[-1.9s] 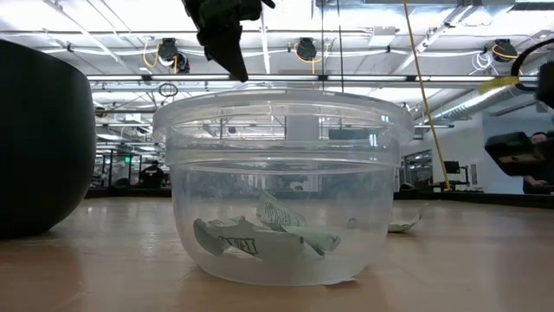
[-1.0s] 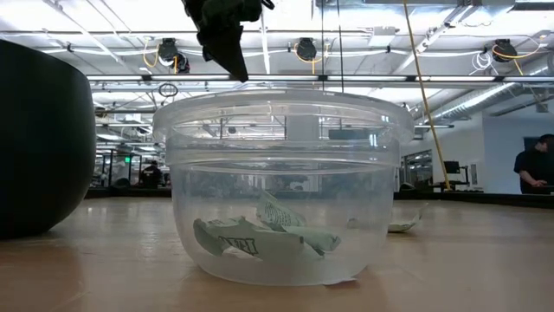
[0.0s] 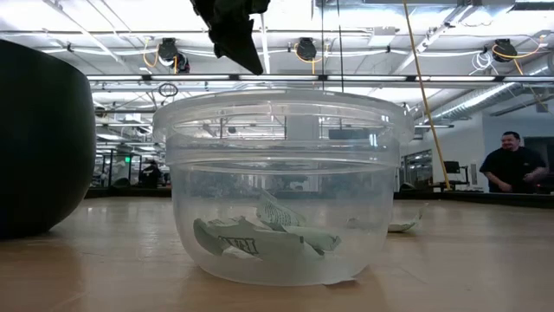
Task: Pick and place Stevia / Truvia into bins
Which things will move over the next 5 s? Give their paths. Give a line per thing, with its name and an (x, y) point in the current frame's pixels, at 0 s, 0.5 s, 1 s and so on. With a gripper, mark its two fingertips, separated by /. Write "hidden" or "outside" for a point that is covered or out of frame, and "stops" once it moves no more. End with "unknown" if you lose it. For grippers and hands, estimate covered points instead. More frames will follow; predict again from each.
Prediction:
green sweetener packet: (247, 224) (247, 224) (247, 224) (247, 224) (247, 224) (248, 205) (250, 174) (252, 143) (256, 154) (260, 176) (264, 198)
robot's left gripper: (262, 74)/(262, 74) (234, 133)/(234, 133) (263, 122)/(263, 121) (269, 143)/(270, 136) (269, 202)/(273, 205) (262, 212)/(264, 214) (253, 217)/(253, 218) (258, 148)/(258, 147) (244, 15)/(241, 9) (287, 88)/(280, 59) (320, 15)/outside
robot's right gripper: outside (544, 5)/(523, 10) outside (458, 47)/(453, 49) (427, 83)/(424, 84) (426, 87)/(423, 88) (426, 87)/(423, 88) (426, 87)/(423, 88) (425, 87)/(423, 87) (425, 86)/(422, 86) (419, 75)/(417, 76)

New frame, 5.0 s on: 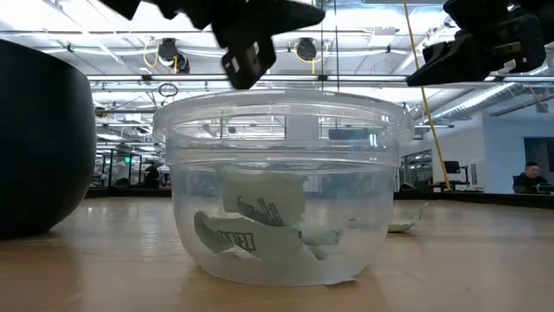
robot's left gripper: (320, 15)/outside (314, 106)/(315, 95) (312, 132)/(312, 125) (313, 133)/(313, 126) (325, 122)/(326, 115) (333, 111)/(335, 104) (344, 88)/(343, 80) (343, 85)/(345, 83) (340, 89)/(343, 86) (339, 94)/(342, 91) (337, 97)/(340, 94)
robot's right gripper: (419, 75)/(417, 76) (419, 75)/(416, 76) (420, 86)/(412, 88) (403, 95)/(397, 96) (428, 75)/(415, 82) (453, 82)/(433, 91) (444, 76)/(424, 84) (512, 73)/(474, 84) outside/(550, 127) outside outside

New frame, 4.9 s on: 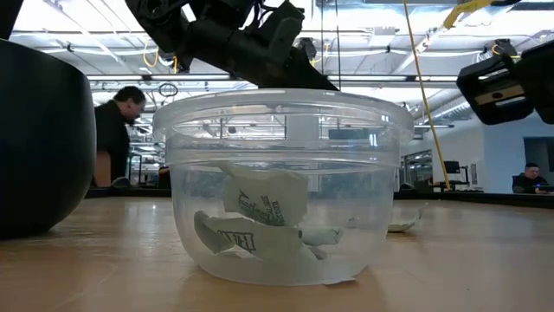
robot's left gripper: (337, 97)/(340, 94) (337, 98)/(340, 94) (337, 99)/(340, 96) (332, 110)/(335, 107) (332, 110)/(335, 108) (332, 110)/(335, 108) (331, 111)/(334, 108) (332, 110)/(335, 107) (325, 122)/(325, 119) (351, 76)/(351, 69) (421, 81)/(431, 68)
robot's right gripper: outside outside outside outside outside outside outside outside outside outside (443, 76)/(435, 77)

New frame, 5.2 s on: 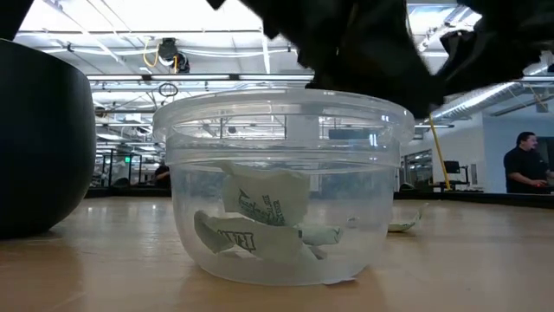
clear plastic tub: (283, 184) (283, 184) (287, 157) (292, 129) (291, 157) (321, 185) (321, 185) (321, 185) (324, 186) (329, 187) (329, 187)
green sweetener packet: (264, 198) (264, 198) (294, 190) (323, 182) (357, 200) (377, 206) (377, 206) (377, 206) (372, 210) (364, 217) (364, 217)
green sweetener packet: (391, 223) (391, 223) (390, 223) (388, 223) (388, 223) (388, 223) (388, 223) (388, 223) (387, 222) (386, 222) (362, 140)
robot's left gripper: (427, 107)/(440, 94) (403, 183)/(416, 178) (421, 171)/(433, 167) (407, 219)/(421, 222) (403, 205)/(426, 210) (405, 210)/(416, 209) (407, 184)/(415, 184) (401, 182)/(412, 187) (408, 198)/(418, 201) (406, 213)/(408, 215) (398, 98)/(398, 97)
robot's right gripper: (442, 87)/(435, 86) (424, 20)/(417, 21) (424, 5)/(418, 6) (424, 6)/(418, 7) (425, 13)/(419, 14) (426, 20)/(420, 21) stops

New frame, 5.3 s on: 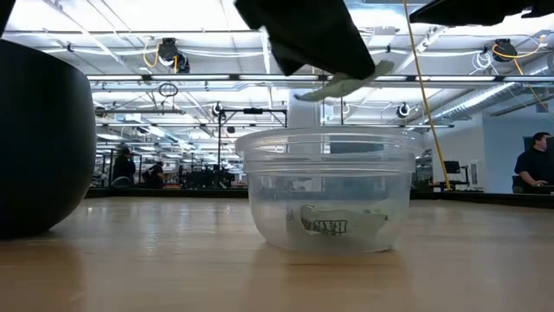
green sweetener packet: (345, 84) (355, 196) stops
robot's left gripper: (367, 77)/(367, 74) (355, 95)/(359, 86) (310, 56)/(312, 41) (180, 7)/outside outside (100, 48)/(97, 36) (103, 22)/(90, 5) (119, 34)/(109, 21) (134, 62)/(128, 52) (138, 87)/(134, 78) (139, 82)/(136, 73)
robot's right gripper: (426, 18)/(419, 19) (425, 18)/(419, 19) outside outside outside outside outside outside outside outside/(437, 3) (449, 13)/(441, 21)

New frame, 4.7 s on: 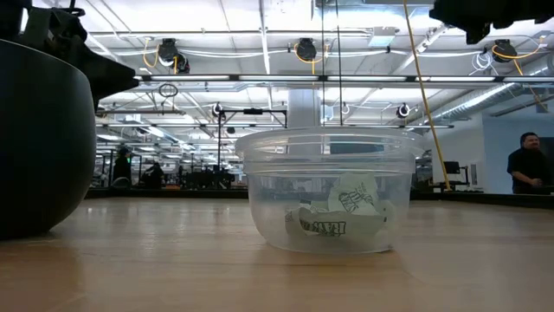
robot's right gripper: (440, 4)/(436, 11) (454, 28)/(445, 36) (458, 65)/(449, 72) (460, 83)/(451, 90) (466, 110)/(457, 115) (466, 109)/(456, 114) (466, 106)/(456, 112) (465, 81)/(455, 86) (466, 63)/(456, 71) stops

